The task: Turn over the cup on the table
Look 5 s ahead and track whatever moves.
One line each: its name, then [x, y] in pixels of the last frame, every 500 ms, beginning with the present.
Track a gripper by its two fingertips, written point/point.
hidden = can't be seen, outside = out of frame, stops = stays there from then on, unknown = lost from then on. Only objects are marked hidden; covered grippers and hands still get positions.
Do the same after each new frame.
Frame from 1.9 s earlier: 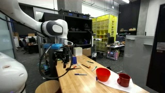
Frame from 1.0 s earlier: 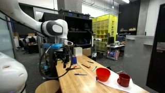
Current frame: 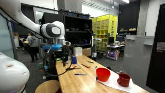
gripper: [64, 67]/[56, 65] [65, 64]/[57, 64] [65, 64]/[57, 64] [65, 64]/[57, 64] [66, 61]/[58, 61] [67, 60]/[60, 60] stops

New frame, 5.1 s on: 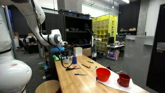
gripper: [67, 59]/[60, 59] [70, 55]/[64, 56] [76, 55]/[70, 55] [76, 55]/[70, 56] [76, 56]/[70, 56] [76, 58]/[70, 58] [76, 58]/[71, 59] [77, 59]/[71, 59] [77, 60]/[72, 60] [77, 60]/[73, 60] [79, 58]/[74, 58]

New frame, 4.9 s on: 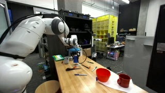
blue plastic cup: [76, 59] [75, 60] [74, 61] [73, 63] [72, 64] stops
gripper: [78, 59]/[74, 59] [78, 59]/[73, 58] [77, 61]/[72, 60] [77, 60]/[71, 59] [76, 54]/[71, 54] [78, 51]/[73, 52] [76, 52]/[71, 53] [77, 53]/[71, 53] [77, 53]/[72, 54] [77, 53]/[72, 54] [73, 57]/[69, 57]

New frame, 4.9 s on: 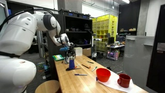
blue plastic cup: [72, 64] [72, 64] [72, 64] [72, 64] [72, 64] [72, 64] [72, 63] [73, 60] [73, 61] [72, 62] [71, 63]
gripper: [74, 57]/[69, 57] [74, 59]/[70, 59] [76, 56]/[72, 56] [74, 59]/[70, 58] [73, 61]/[70, 60] [72, 63]/[70, 61] [72, 62]/[70, 61] [74, 59]/[71, 57] [76, 60]/[73, 58] [74, 60]/[71, 59] [73, 61]/[70, 60]

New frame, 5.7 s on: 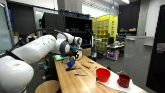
gripper: [74, 61]/[70, 59] [76, 58]/[71, 57] [77, 53]/[72, 53] [76, 51]/[72, 52] stops

